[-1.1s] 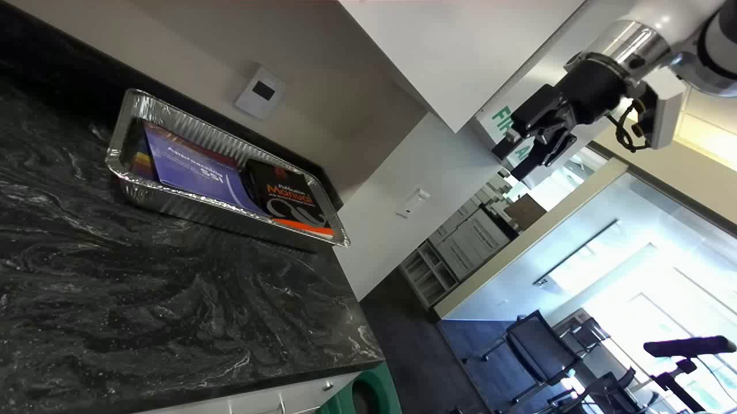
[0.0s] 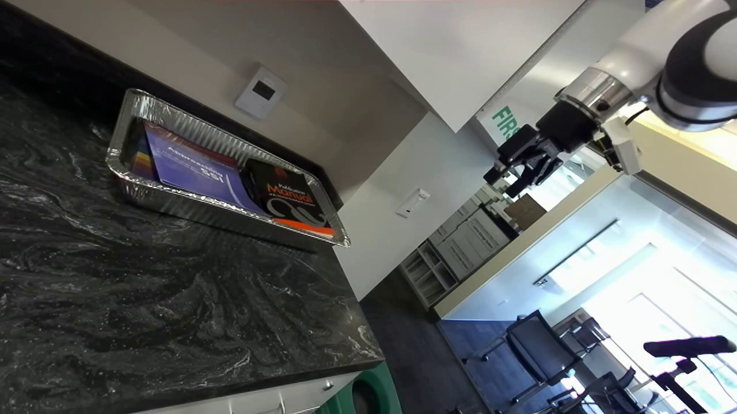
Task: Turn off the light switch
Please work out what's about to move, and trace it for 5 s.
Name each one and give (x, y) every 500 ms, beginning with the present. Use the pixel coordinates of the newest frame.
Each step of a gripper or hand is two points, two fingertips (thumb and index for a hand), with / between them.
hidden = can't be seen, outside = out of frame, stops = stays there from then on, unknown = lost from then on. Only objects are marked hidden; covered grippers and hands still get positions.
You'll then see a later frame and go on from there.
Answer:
gripper: (507, 194)/(488, 182) (499, 216)/(480, 210) (500, 228)/(481, 221) (496, 222)/(477, 217) (483, 231)/(463, 230) (473, 239)/(453, 240) (469, 240)/(450, 242) (468, 223)/(448, 225) (460, 206)/(441, 208) (440, 197)/(421, 195) (419, 211)/(401, 209)

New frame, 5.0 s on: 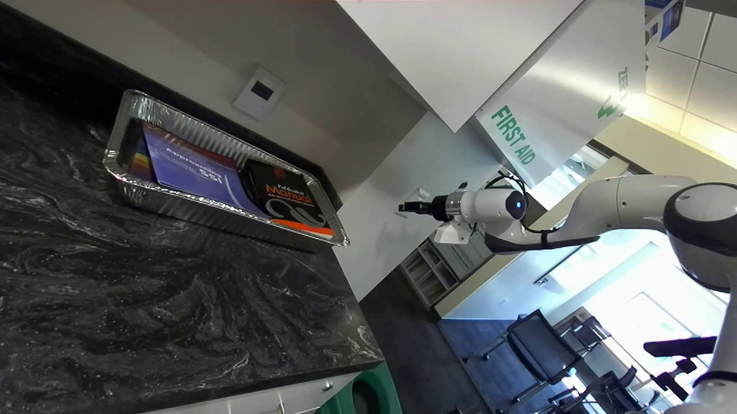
human hand: outside outside outside outside outside outside outside outside (598, 383)/(580, 380) (585, 371)/(569, 366) outside

